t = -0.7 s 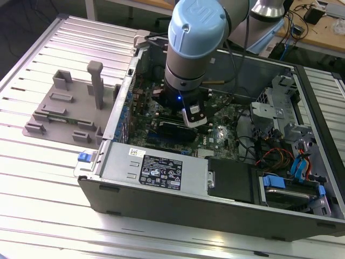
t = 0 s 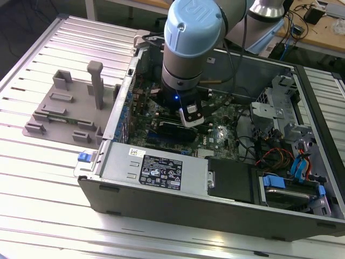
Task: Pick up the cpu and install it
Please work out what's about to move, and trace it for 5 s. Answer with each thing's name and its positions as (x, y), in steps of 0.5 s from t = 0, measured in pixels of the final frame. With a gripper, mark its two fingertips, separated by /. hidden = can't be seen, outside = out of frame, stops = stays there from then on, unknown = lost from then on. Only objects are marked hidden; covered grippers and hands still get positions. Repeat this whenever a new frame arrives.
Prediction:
robot gripper: (171, 115)/(174, 115) (171, 115)/(173, 116) (171, 115)/(173, 116) (171, 114)/(173, 115) (171, 113)/(173, 113) (171, 111)/(173, 112) (173, 110)/(175, 110) (178, 110)/(180, 110) (183, 109)/(185, 110) (187, 109)/(189, 109) (188, 107)/(190, 107)

